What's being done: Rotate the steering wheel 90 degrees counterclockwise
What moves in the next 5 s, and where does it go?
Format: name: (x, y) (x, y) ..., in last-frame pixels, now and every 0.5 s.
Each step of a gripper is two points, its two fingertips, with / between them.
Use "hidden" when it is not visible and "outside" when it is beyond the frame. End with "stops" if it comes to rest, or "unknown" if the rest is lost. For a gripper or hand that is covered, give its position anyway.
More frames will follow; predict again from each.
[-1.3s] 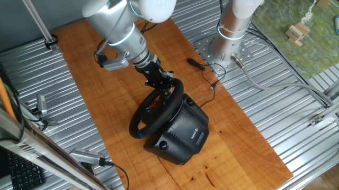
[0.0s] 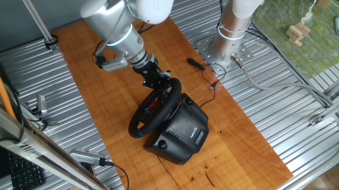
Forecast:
gripper: (168, 92)/(168, 92) (166, 92)/(166, 92) (165, 93)/(165, 93) (163, 94)/(163, 94) (162, 94)/(162, 94) (161, 95)/(161, 95) (160, 96)/(160, 96) (159, 97)/(159, 97) (158, 98)/(158, 98) (157, 99)/(157, 99) (155, 99)/(155, 99)

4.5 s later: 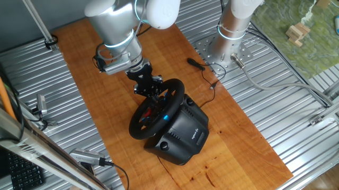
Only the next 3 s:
gripper: (157, 99)/(157, 99) (156, 99)/(156, 99) (154, 100)/(154, 100) (150, 99)/(150, 99) (146, 85)/(146, 85) (151, 74)/(151, 74) (164, 63)/(164, 63)

